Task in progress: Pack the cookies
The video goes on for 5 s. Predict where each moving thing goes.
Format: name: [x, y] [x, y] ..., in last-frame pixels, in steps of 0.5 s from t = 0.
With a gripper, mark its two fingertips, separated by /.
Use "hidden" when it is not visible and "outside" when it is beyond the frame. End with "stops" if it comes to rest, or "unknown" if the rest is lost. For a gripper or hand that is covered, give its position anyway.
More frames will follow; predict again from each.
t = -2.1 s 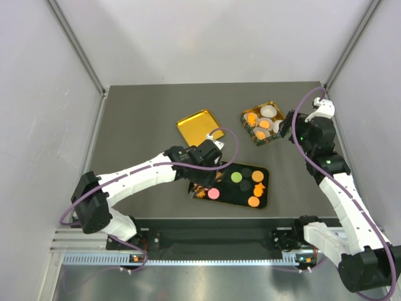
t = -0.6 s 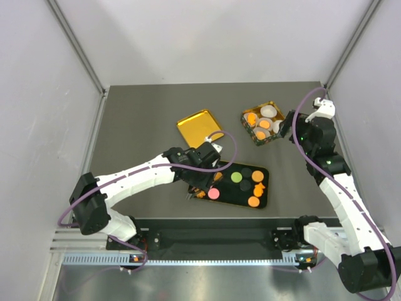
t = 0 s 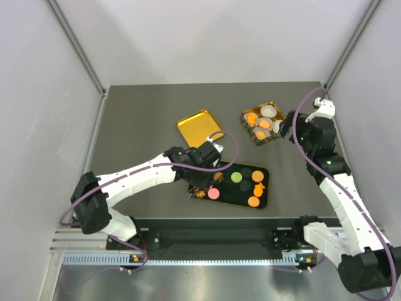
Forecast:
metal tongs: [205, 186] [211, 179] [238, 156] [260, 139] [266, 136] [266, 135] [266, 135] [266, 135] [265, 135] [244, 137] [223, 173]
orange cookie: [218, 176] [226, 167] [254, 141] [275, 123] [280, 121] [280, 120] [280, 120] [278, 124] stops
robot's left gripper: [200, 185]/[208, 189] [206, 178]/[213, 182] [235, 153]/[242, 157] [256, 137]/[262, 140] [262, 137]/[269, 140] [262, 136]/[269, 139] [262, 135]/[268, 138] [261, 135]/[269, 139] [261, 135]/[269, 138] [247, 132]/[255, 135] [218, 172]/[225, 177]
robot's right gripper: [282, 123]/[306, 129] [282, 123]/[306, 129] [282, 123]/[306, 129] [290, 121]/[314, 128] [291, 121]/[315, 128] [291, 121]/[315, 128] [291, 121]/[315, 128] [291, 121]/[315, 128] [291, 121]/[315, 128] [289, 121]/[313, 128] [286, 123]/[309, 129]

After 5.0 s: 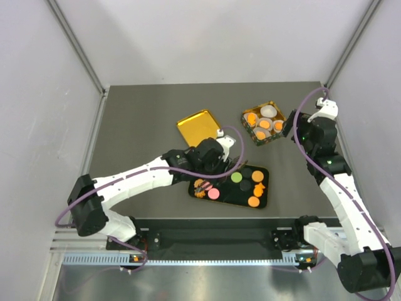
metal tongs: [221, 177] [225, 191] [227, 192] stops
robot's left gripper: [217, 174]/[225, 179] [221, 190]/[228, 197] stops

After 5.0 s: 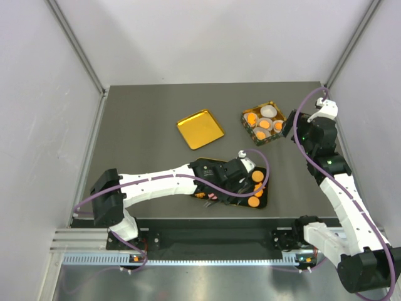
metal tongs: [228, 194] [228, 194] [229, 194] [229, 194] [229, 194] [229, 196] [230, 179] [231, 162] [240, 135] [245, 125] [250, 122]
black round cookie: [245, 186] [245, 186] [245, 186] [246, 185] [246, 185] [247, 184] [248, 167] [249, 149] [255, 119] [259, 110] [265, 107]
robot's left gripper: [222, 190]/[230, 199] [221, 190]/[230, 199] [222, 190]/[231, 199] [222, 191]/[231, 199] [223, 191]/[231, 199] [223, 192]/[230, 199] [225, 186]/[231, 193] [227, 161]/[234, 167] [238, 130]/[246, 134] [241, 125]/[248, 129] [248, 124]/[254, 128]
robot's right gripper: [285, 123]/[309, 129] [285, 123]/[309, 129] [285, 123]/[309, 129] [285, 123]/[309, 129] [285, 123]/[309, 129] [285, 123]/[309, 129] [285, 123]/[309, 129] [286, 123]/[309, 129] [286, 122]/[309, 129] [277, 126]/[298, 133] [277, 128]/[298, 135]

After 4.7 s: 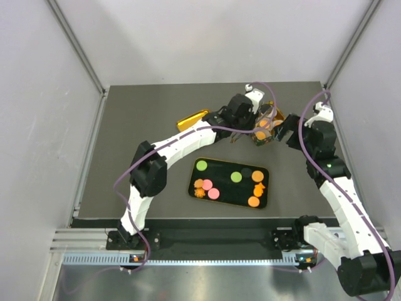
metal tongs: [249, 124] [252, 120] [254, 120] [254, 120] [254, 120] [254, 120] [254, 120] [251, 123] [244, 124] [230, 125] [206, 130]
robot's left gripper: [246, 123]/[253, 127] [248, 123]/[255, 126] [250, 119]/[257, 123] [251, 120]/[258, 123] [250, 120]/[258, 124] [250, 120]/[258, 124] [250, 120]/[259, 124] [247, 123]/[256, 127] [243, 123]/[252, 127] [229, 126]/[238, 130] [201, 131]/[211, 133]
robot's right gripper: [276, 127]/[297, 134] [277, 130]/[298, 136] [276, 130]/[298, 137] [275, 131]/[297, 137] [274, 132]/[295, 138] [274, 132]/[295, 138] [274, 132]/[295, 138] [273, 132]/[294, 138] [272, 133]/[293, 138] [269, 135]/[290, 140] [269, 135]/[289, 140]

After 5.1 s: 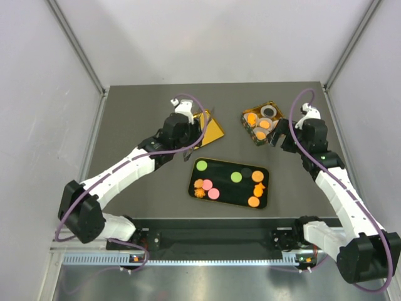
metal tongs: [197, 134] [182, 144] [168, 155] [159, 161] stops
gold square tin lid: [200, 129] [200, 129] [200, 129] [200, 129] [200, 129] [200, 129] [200, 129] [200, 129] [200, 129] [202, 129] [208, 135]
robot's left gripper: [192, 134]/[203, 135] [167, 145]/[178, 143] [151, 162]/[161, 157] [151, 165]/[163, 156] [148, 166]/[163, 155] [146, 154]/[161, 144] [162, 145]/[178, 137] [170, 144]/[185, 138] [177, 140]/[189, 136] [183, 137]/[186, 136] [188, 137]/[188, 137]
robot's right gripper: [269, 135]/[289, 140] [267, 136]/[287, 141] [266, 136]/[286, 141] [265, 136]/[286, 141] [265, 136]/[285, 141] [265, 137]/[285, 141] [265, 137]/[285, 141] [265, 137]/[285, 141] [264, 137]/[284, 141] [264, 137]/[284, 141] [248, 136]/[268, 138]

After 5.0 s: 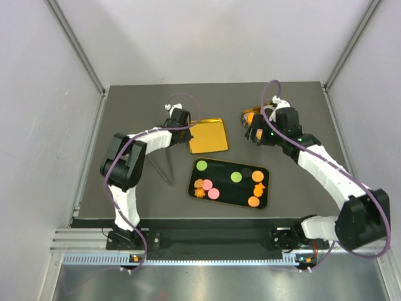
gold square tin lid: [208, 135] [212, 127] [217, 134] [219, 128] [220, 121] [224, 108] [225, 107] [227, 112] [228, 113] [229, 111] [230, 106]
robot's left gripper: [188, 138]/[188, 138] [191, 130]/[191, 130] [197, 136]/[197, 136] [199, 132]/[199, 132] [198, 125]/[212, 125] [211, 128]/[226, 139] [224, 123]/[233, 135] [224, 117]/[229, 127] [229, 118]/[229, 120] [229, 114]/[230, 116] [231, 112]/[233, 114]
robot's right gripper: [246, 135]/[266, 137] [229, 125]/[245, 127] [224, 123]/[233, 125] [228, 122]/[229, 122] [233, 110]/[234, 111] [238, 99]/[239, 99] [238, 101]/[239, 101] [239, 106]/[240, 107] [241, 110]/[242, 110] [238, 102]/[251, 110] [273, 82]/[289, 93]

